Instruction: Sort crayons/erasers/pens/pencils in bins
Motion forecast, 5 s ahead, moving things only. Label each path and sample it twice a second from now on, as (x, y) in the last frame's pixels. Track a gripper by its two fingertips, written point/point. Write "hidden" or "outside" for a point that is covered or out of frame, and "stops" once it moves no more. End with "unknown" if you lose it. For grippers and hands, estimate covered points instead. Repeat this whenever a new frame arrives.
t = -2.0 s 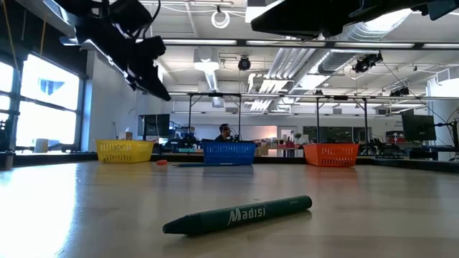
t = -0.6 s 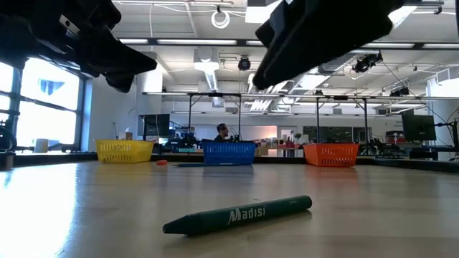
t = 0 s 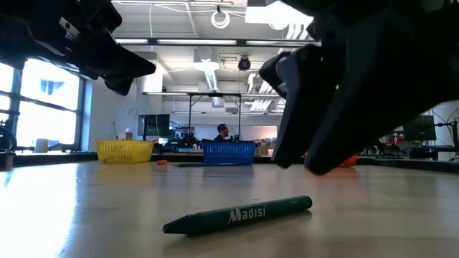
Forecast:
green Madisi crayon: (238, 215) (238, 215) (227, 208) (229, 159) (235, 85) (235, 93) (235, 102) (234, 118) (234, 135) hidden hidden
robot's left gripper: (157, 69)/(157, 69) (156, 71)/(156, 70) (156, 72)/(156, 72) (156, 72)/(156, 72) (156, 72)/(156, 72) (156, 73)/(156, 73) (155, 74)/(155, 74) (154, 78)/(154, 78) (155, 80)/(155, 80) stops
robot's right gripper: (310, 168)/(282, 163) (297, 210)/(276, 202) (291, 217)/(283, 212) (284, 181)/(281, 180) (268, 95)/(267, 95) (248, 63)/(249, 63) (247, 94)/(248, 94) (246, 124)/(247, 124) (244, 135)/(244, 135) (241, 147)/(242, 146) (241, 145)/(244, 144)

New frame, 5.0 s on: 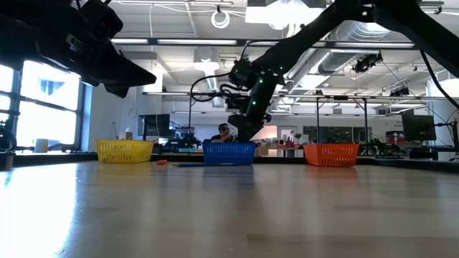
small orange eraser: (161, 163) (161, 163) (161, 163) (161, 163) (161, 163) (161, 163) (160, 162) (156, 159) (134, 135) (107, 107) hidden
robot's left gripper: (158, 80)/(158, 80) (160, 92)/(160, 91) (173, 97)/(173, 97) (174, 123)/(174, 123) (173, 139)/(174, 140) (164, 159)/(165, 161) (164, 160)/(164, 161) (155, 161)/(155, 161) (145, 140)/(145, 140) (58, 86)/(58, 86) outside
robot's right gripper: (241, 145)/(244, 144) (234, 120)/(234, 120) (259, 90)/(259, 90) (270, 71)/(270, 71) (271, 71)/(271, 71) (272, 72)/(272, 72) (271, 73)/(271, 73) (271, 73)/(271, 73) (273, 77)/(273, 77) (273, 74)/(273, 74) (273, 71)/(273, 71)

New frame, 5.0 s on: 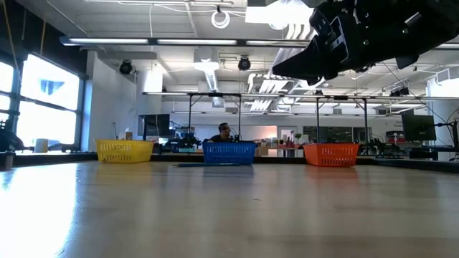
blue pencil: (206, 165) (206, 165) (206, 165) (206, 165) (206, 165) (206, 165) (206, 165) (206, 165) (206, 165) (210, 166) (218, 170)
robot's left gripper: outside outside outside outside outside (149, 78)/(149, 78) (190, 122)/(191, 122) (182, 157)/(184, 158) (182, 167)/(183, 168) (174, 169)/(174, 169) (179, 164)/(179, 164)
robot's right gripper: (273, 71)/(273, 71) (276, 66)/(276, 66) (274, 63)/(274, 63) (273, 59)/(273, 59) (279, 38)/(279, 38) (281, 31)/(281, 31) (281, 32)/(281, 32) (282, 35)/(282, 35) (282, 36)/(282, 36) (284, 53)/(284, 53) (287, 102)/(285, 106)

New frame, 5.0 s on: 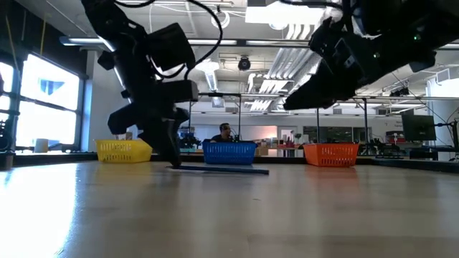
blue pencil: (218, 170) (227, 171) (226, 171) (221, 163) (198, 120) (183, 54) (182, 24) (182, 21) (183, 34) (177, 58) (152, 97)
robot's left gripper: (179, 164)/(179, 164) (188, 158)/(188, 158) (165, 155)/(165, 155) (154, 124)/(154, 124) (152, 94)/(152, 90) (162, 40)/(159, 25) outside outside outside (183, 40)/(183, 40) (156, 82)/(156, 82)
robot's right gripper: (287, 102)/(285, 106) (261, 150)/(262, 149) (258, 177)/(261, 175) (252, 172)/(253, 172) (220, 134)/(220, 134) (195, 58)/(195, 58) (194, 38)/(194, 38) (193, 37)/(194, 37) (193, 52)/(196, 61) (195, 71)/(200, 83) (199, 83)/(199, 84)

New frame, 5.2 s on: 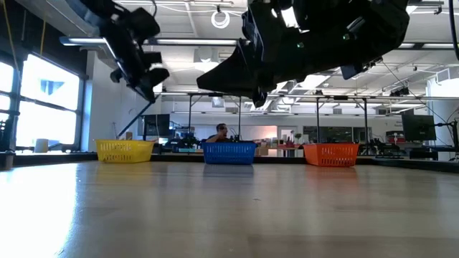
blue pencil: (138, 116) (131, 135) (133, 139) hidden hidden hidden hidden hidden hidden hidden hidden
robot's left gripper: (151, 99)/(151, 99) (143, 123)/(143, 123) (147, 124)/(147, 124) (142, 124)/(147, 124) (155, 98)/(156, 98) (178, 67)/(178, 67) (151, 61)/(151, 61) (137, 53)/(137, 53) (126, 60)/(125, 60) (123, 61)/(123, 61) (129, 81)/(129, 81)
robot's right gripper: (199, 84)/(199, 84) (199, 83)/(199, 83) (199, 85)/(199, 85) (199, 87)/(199, 87) (202, 97)/(202, 97) (265, 91)/(265, 91) (322, 79)/(322, 79) (333, 75)/(333, 75) (342, 74)/(342, 74) (349, 74)/(349, 74) (348, 78)/(348, 78)

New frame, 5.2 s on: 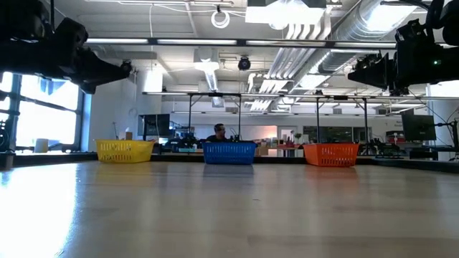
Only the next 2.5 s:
robot's left gripper: (129, 74)/(129, 74) (124, 53)/(124, 53) (125, 59)/(125, 59) stops

